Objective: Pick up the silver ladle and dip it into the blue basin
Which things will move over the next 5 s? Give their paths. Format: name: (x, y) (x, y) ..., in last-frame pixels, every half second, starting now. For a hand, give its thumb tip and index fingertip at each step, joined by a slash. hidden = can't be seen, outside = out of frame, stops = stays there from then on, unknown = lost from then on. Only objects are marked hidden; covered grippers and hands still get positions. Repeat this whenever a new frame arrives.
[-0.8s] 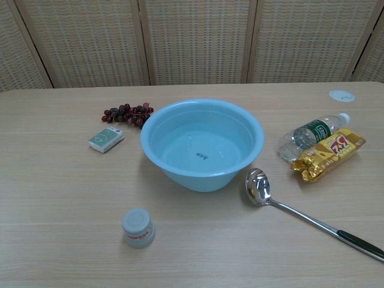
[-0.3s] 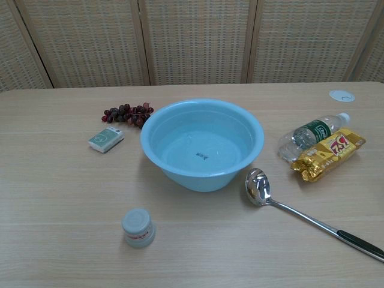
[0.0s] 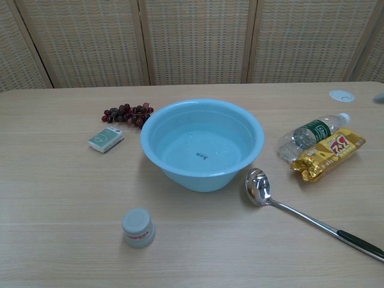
silver ladle with black grip: (310, 217) (310, 217) (310, 216) (311, 212) (310, 199) stops
five-fingered robot hand: (383, 123)/(376, 99) (376, 204)/(351, 193) (375, 253)/(343, 253) (383, 234)/(363, 239) (377, 197)/(356, 199) (377, 204)/(342, 167) (359, 205)/(339, 176) (347, 205)/(337, 183) (345, 207)/(337, 190) (345, 211)/(339, 196) (344, 210)/(339, 198)

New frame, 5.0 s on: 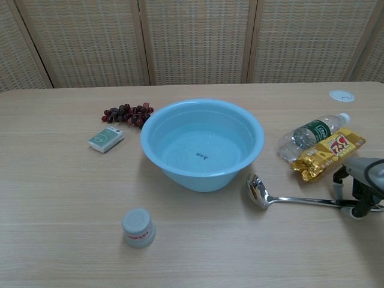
silver ladle with black grip: (310, 199) (313, 198) (325, 185) (353, 183) (331, 143) (276, 110) (248, 109) (232, 112) (228, 111) (229, 123) (234, 138)
five-fingered robot hand: (344, 210)/(339, 198) (349, 207)/(344, 195) (370, 187)/(364, 176) (382, 181)/(381, 168) (381, 131)/(371, 120) (320, 95)/(312, 86) (284, 92)/(276, 83) (261, 94)/(253, 84) (256, 95)/(250, 85) (259, 109)/(252, 99) (267, 124)/(258, 115)

